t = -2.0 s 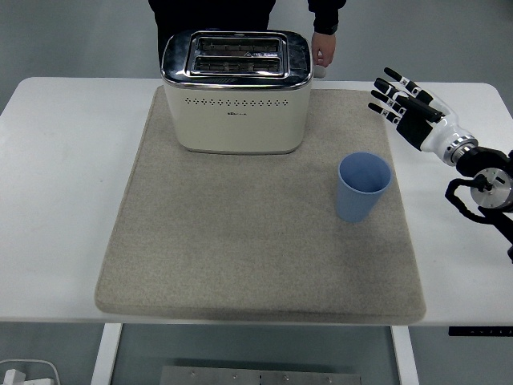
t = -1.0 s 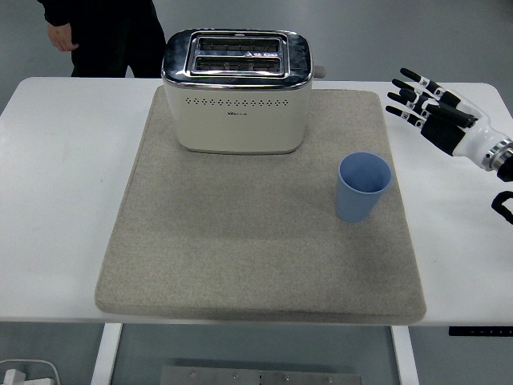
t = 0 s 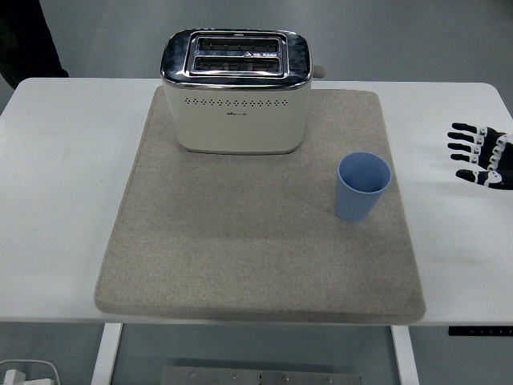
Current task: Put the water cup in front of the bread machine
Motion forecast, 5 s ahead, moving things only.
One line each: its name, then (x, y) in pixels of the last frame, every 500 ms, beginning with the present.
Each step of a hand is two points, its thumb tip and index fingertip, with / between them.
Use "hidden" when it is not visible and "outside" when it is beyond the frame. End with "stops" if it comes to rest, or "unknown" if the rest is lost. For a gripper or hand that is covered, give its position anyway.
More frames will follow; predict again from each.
blue plastic cup: (362, 186) (362, 186) (362, 186) (362, 186) (361, 186) (358, 186) (356, 186) (352, 185) (350, 184) (350, 184) (313, 168)
black and white robot hand: (457, 173)/(453, 125) (438, 205)/(435, 147) (420, 211)/(418, 151) (395, 211)/(394, 152) (377, 211)/(376, 152) (363, 212)/(363, 153) (354, 212)/(356, 155) (344, 210)/(345, 154) (336, 204)/(335, 150) (334, 201)/(330, 154) (298, 186)/(293, 136)

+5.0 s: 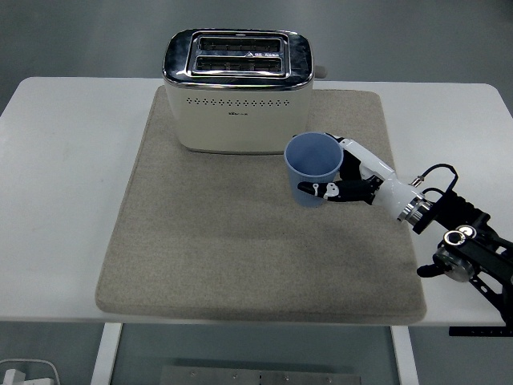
blue plastic cup: (313, 168) (260, 173) (225, 176) (214, 185) (222, 183) (225, 183) (223, 187) (223, 189) (225, 189) stops
black and white robot hand: (298, 186)/(293, 136) (246, 193)/(241, 143) (211, 196)/(207, 146) (198, 204)/(195, 155) (204, 202)/(202, 153) (207, 199)/(207, 147) (205, 197)/(209, 138) (201, 196)/(205, 137) (204, 194)/(208, 135) (216, 187)/(219, 128) (243, 173)/(246, 116)

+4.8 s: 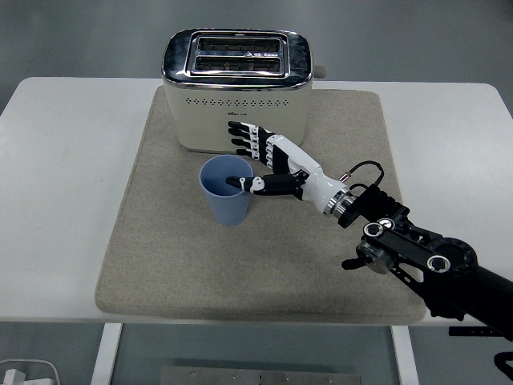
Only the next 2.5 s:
black and white robot hand: (226, 180)/(228, 124) (271, 160)/(274, 105) (308, 138)/(312, 92) (331, 109)/(337, 81) (349, 83)/(356, 65) (365, 74)/(374, 57)

